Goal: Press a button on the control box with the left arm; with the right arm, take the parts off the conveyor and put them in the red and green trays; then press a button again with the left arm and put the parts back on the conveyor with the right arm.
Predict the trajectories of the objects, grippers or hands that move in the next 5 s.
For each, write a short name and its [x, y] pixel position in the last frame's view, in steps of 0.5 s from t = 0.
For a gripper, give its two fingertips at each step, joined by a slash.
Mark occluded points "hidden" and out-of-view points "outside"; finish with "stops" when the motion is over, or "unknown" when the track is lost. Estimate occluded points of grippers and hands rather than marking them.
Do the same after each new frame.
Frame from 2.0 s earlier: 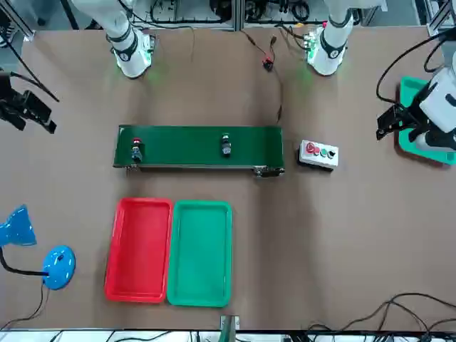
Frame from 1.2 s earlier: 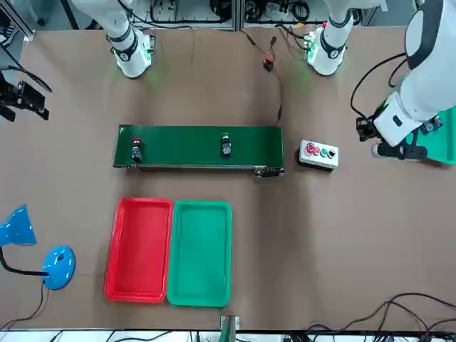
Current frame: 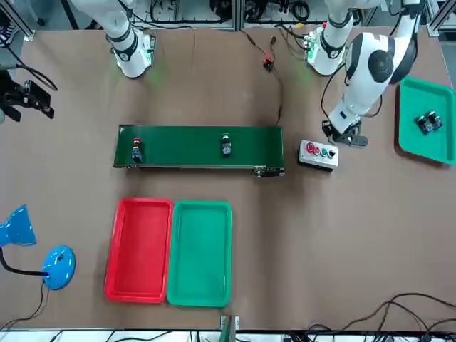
left gripper: [51, 118]/[53, 111] [51, 118]/[54, 111] [52, 119]/[56, 112] [53, 119]/[57, 112] [71, 125]/[74, 117] [89, 131]/[91, 122] [106, 141]/[109, 132] [121, 150]/[126, 143] [131, 150]/[140, 144] [133, 150]/[143, 146] [133, 151]/[143, 148]
right gripper: [328, 140]/[331, 140] [321, 148]/[323, 148] [319, 149]/[321, 149] [316, 150]/[318, 150] [324, 150]/[326, 150] [331, 150]/[333, 150] [349, 147]/[351, 147] [368, 141]/[371, 140] [373, 130]/[375, 129] [378, 131]/[380, 131] [380, 133]/[382, 132]

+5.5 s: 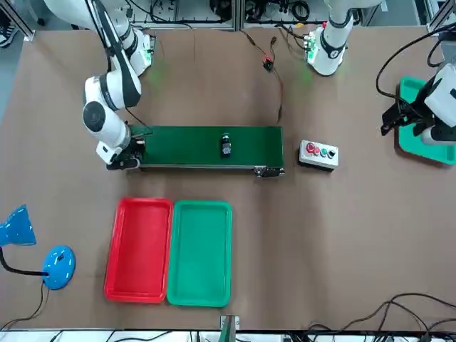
red-capped push-button part: [136, 150] [133, 177] [130, 204] [125, 224] [125, 228] stops
left gripper: [133, 151]/[143, 150] [129, 178]/[140, 177] [126, 205]/[137, 203] [120, 224]/[131, 224] [125, 225]/[136, 224] [132, 222]/[144, 221] [161, 193]/[171, 191] [204, 156]/[214, 153] [220, 146]/[232, 144] [223, 145]/[237, 143] [224, 145]/[239, 143]

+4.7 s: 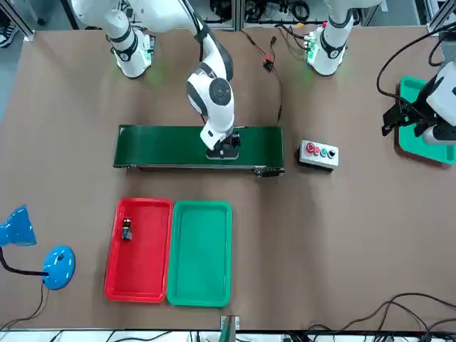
green-capped push-button part: hidden hidden [227, 147] [218, 164] [194, 205] [190, 226] [188, 231] [187, 233] stops
left gripper: [224, 145]/[239, 143] [224, 145]/[239, 143] [223, 146]/[236, 145] [214, 163]/[225, 164] [190, 203]/[201, 205] [186, 224]/[197, 226] [184, 228]/[195, 230] [183, 229]/[195, 231] [180, 231]/[194, 234] [160, 235]/[167, 238] [99, 205]/[105, 199]

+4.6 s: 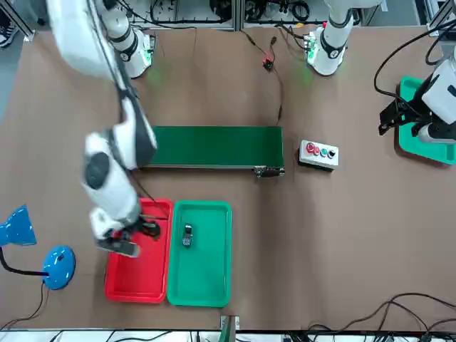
left gripper: [150, 232]/[158, 234] [86, 198]/[91, 190] [58, 152]/[63, 145] [54, 142]/[59, 135] [56, 141]/[61, 135] stops
right gripper: [379, 134]/[381, 133] [380, 134]/[383, 133] [380, 133]/[383, 133] [379, 131]/[381, 130] [357, 135]/[359, 135] [338, 141]/[340, 141] [332, 149]/[334, 149] [328, 151]/[330, 151] [324, 152]/[326, 152] [323, 152]/[326, 152] [328, 151]/[330, 151]

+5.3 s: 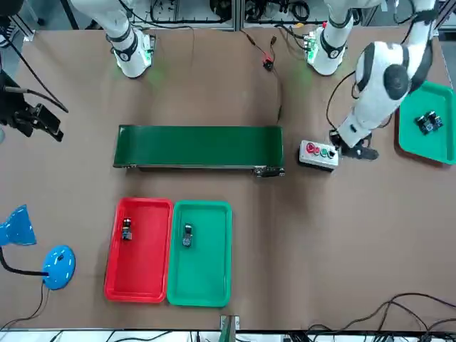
left gripper: [58, 141]/[63, 135] [78, 160]/[81, 151] [100, 190]/[104, 181] [115, 208]/[120, 201] [121, 218]/[129, 213] [123, 223]/[133, 219] [125, 229]/[137, 226] [125, 231]/[138, 228] [124, 230]/[136, 228] [124, 229]/[135, 227] [120, 222]/[131, 220]
right gripper: [335, 149]/[337, 149] [370, 150]/[372, 149] [376, 134]/[379, 133] [378, 132]/[380, 131] [378, 134]/[380, 133] stops

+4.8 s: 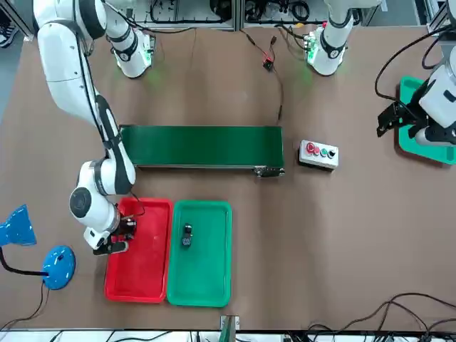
red-capped push-button part: [128, 228] [119, 211] [116, 177] [126, 156] [132, 147] [136, 148] [137, 149] [138, 149] [138, 149] hidden hidden
left gripper: [124, 229]/[135, 227] [115, 212]/[125, 209] [112, 179]/[123, 177] [122, 157]/[133, 155] [128, 149]/[139, 146] [132, 150]/[142, 148] [132, 150]/[145, 148] [133, 152]/[148, 151] [139, 163]/[151, 163] [160, 187]/[170, 189] [175, 213]/[185, 217]

